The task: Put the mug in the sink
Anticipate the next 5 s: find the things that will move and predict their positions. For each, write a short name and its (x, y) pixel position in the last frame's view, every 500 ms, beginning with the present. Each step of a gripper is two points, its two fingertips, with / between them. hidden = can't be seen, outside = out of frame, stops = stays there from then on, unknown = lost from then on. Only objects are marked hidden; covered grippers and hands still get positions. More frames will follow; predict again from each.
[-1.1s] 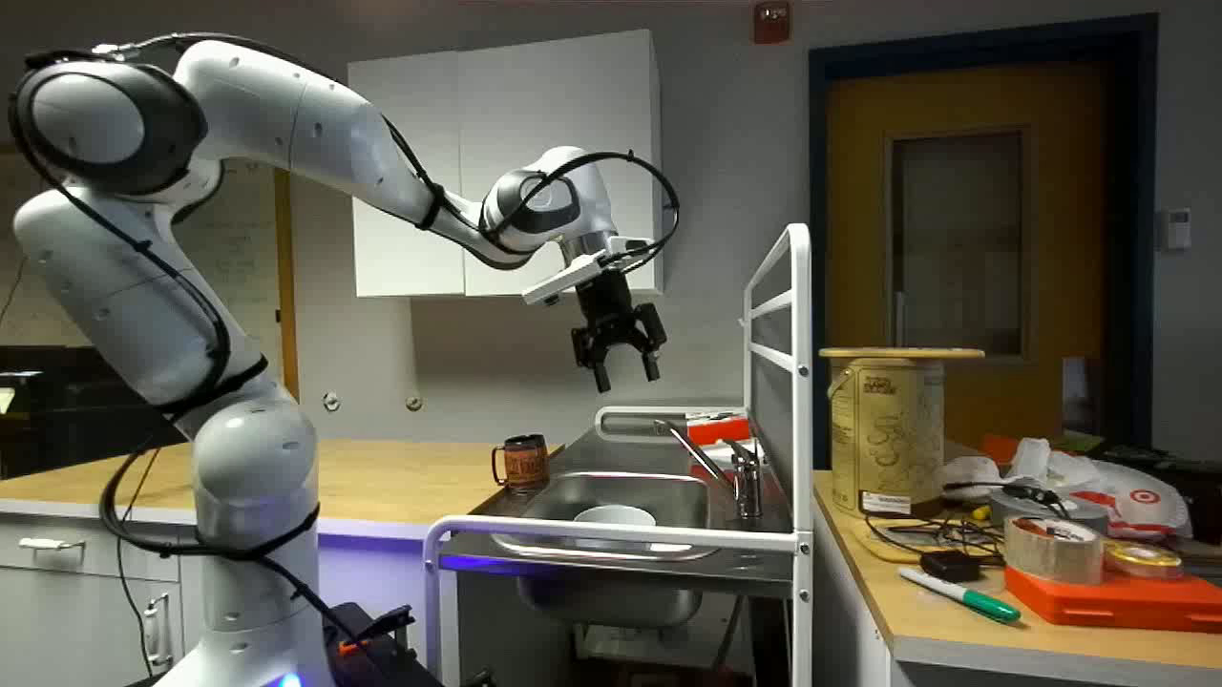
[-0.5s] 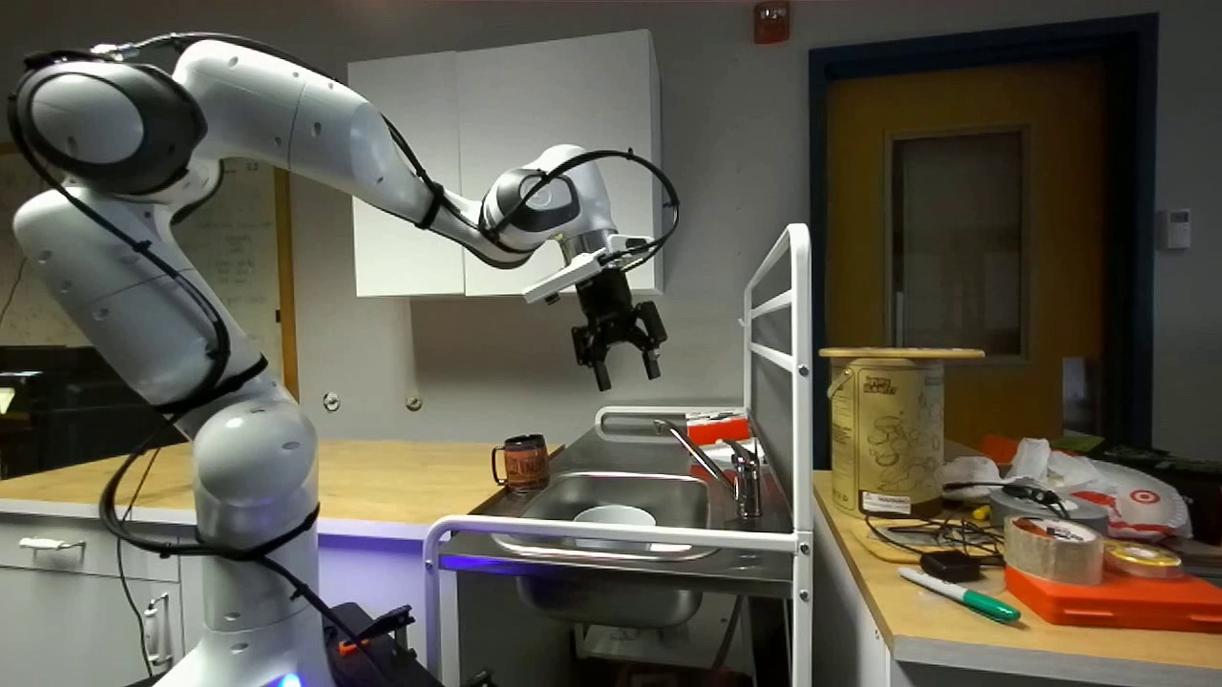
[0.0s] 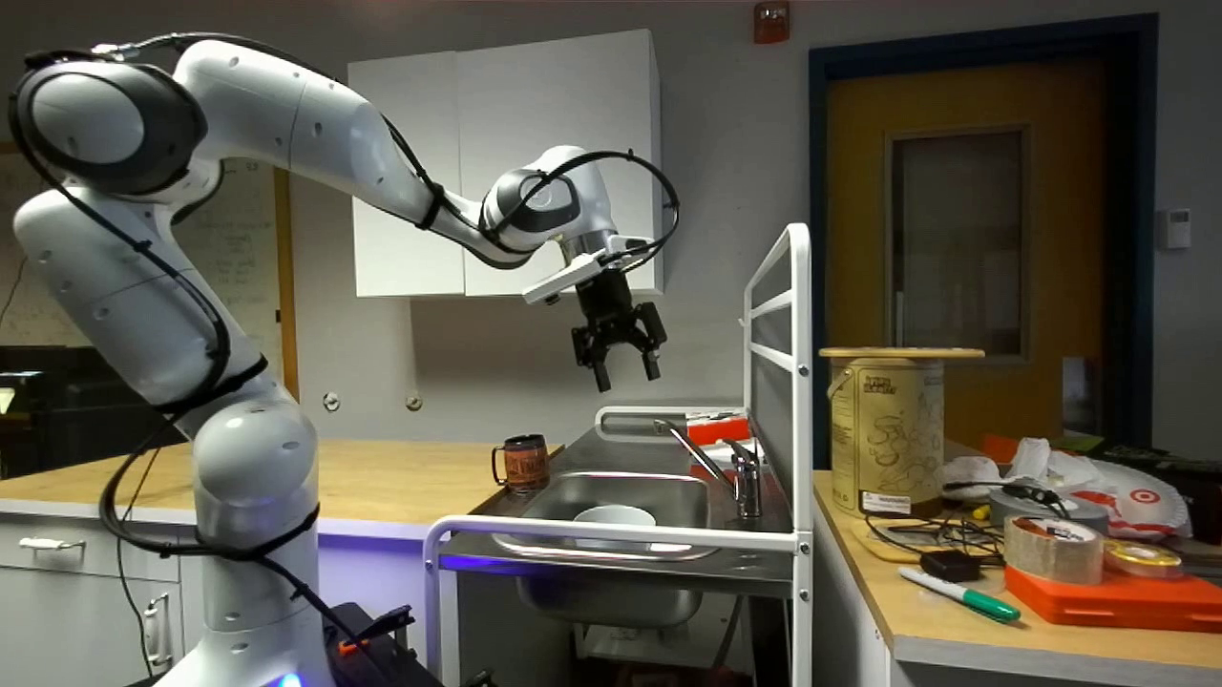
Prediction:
brown mug: (523, 462) (523, 462) (523, 462) (523, 462) (523, 462) (523, 462) (526, 461) (531, 460) (563, 476) (601, 497) (640, 517)
gripper: (656, 378)/(609, 390) (652, 396)/(606, 406) (632, 414)/(592, 423) (617, 417)/(584, 425) (585, 423)/(554, 429) (547, 441)/(516, 448) (539, 448)/(522, 452) (548, 447)/(545, 448) (579, 436)/(575, 436) (630, 453)/(626, 452) (657, 508)/(654, 508)

